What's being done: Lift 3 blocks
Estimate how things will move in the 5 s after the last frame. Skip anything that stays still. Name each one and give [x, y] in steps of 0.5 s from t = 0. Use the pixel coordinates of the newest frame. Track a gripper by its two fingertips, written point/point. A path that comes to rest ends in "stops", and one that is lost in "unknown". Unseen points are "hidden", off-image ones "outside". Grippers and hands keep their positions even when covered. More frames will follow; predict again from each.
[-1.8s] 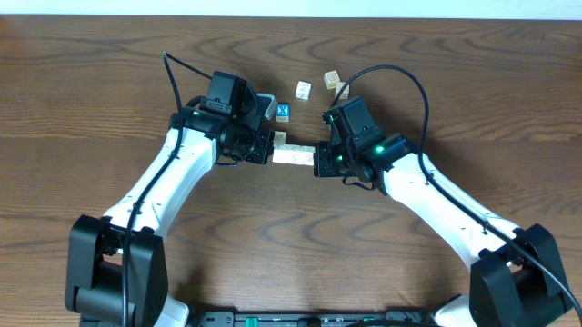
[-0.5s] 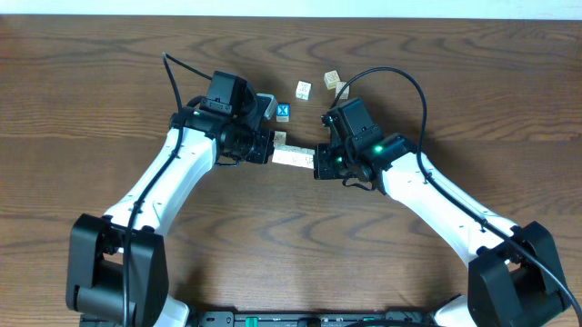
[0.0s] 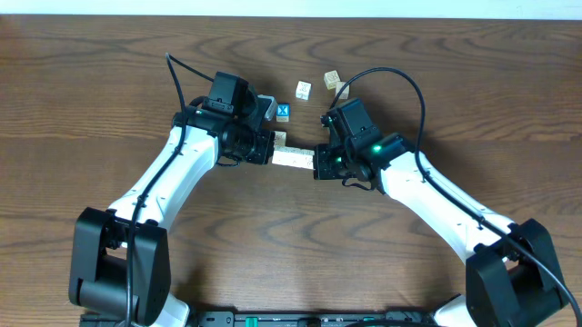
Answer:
white wooden block: [279, 155] [279, 155] [278, 155] [278, 157] [278, 160] [278, 162] [279, 165] [280, 167] [281, 170] stops
white wooden block: [294, 157] [294, 157] [293, 155] [293, 157] [292, 160] [292, 162] [293, 165] [293, 166] [295, 170] stops
white wooden block: [308, 159] [307, 160] [306, 156] [306, 158] [306, 160] [306, 163] [306, 165] [307, 166] [308, 169] stops
robot's left gripper: [273, 152]/[274, 152] [273, 152]/[274, 152] [271, 152]/[272, 152] [272, 156]/[273, 156] [272, 158]/[273, 158] [272, 159]/[273, 159] [272, 165]/[273, 165] [273, 165]/[274, 165] [273, 167]/[274, 167] [277, 172]/[278, 172] [277, 172]/[278, 172]

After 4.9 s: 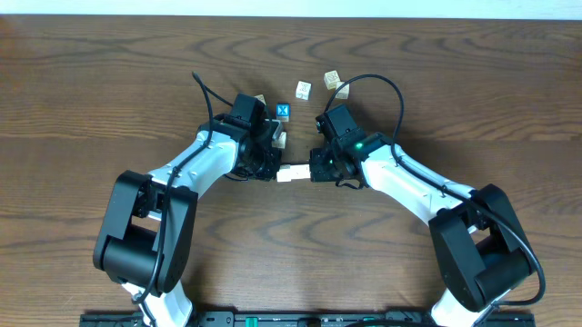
robot's left gripper: [277, 172]/[278, 172] [277, 172]/[278, 172] [276, 172]/[277, 172] [275, 171]/[276, 172] [277, 172]/[278, 172] [277, 171]/[281, 172] [274, 172]/[277, 172] [253, 162]/[257, 163] [177, 99]/[194, 99] [119, 127]/[164, 125] [121, 137]/[167, 135]
robot's right gripper: [316, 169]/[316, 169] [316, 170]/[316, 170] [316, 169]/[316, 169] [316, 167]/[317, 167] [319, 171]/[322, 171] [325, 175]/[325, 175] [330, 173]/[331, 173] [343, 156]/[350, 156] [361, 78]/[401, 79] [383, 67]/[426, 71] [383, 91]/[425, 93]

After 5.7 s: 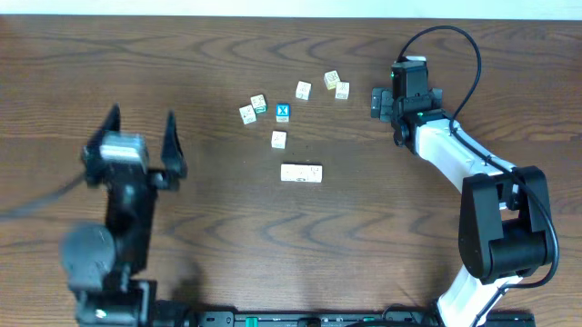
robot's left gripper: [122, 114]/[171, 119] [146, 173]/[184, 173] [150, 187]/[186, 186] stops
robot's right gripper: [383, 95]/[425, 97] [383, 95]/[425, 97] [383, 95]/[425, 97] [383, 95]/[425, 97] [383, 95]/[425, 97] [383, 100]/[436, 96] [536, 125]/outside [463, 171]/[515, 178] [444, 179]/[488, 190] [437, 182]/[483, 190] [436, 182]/[483, 190]

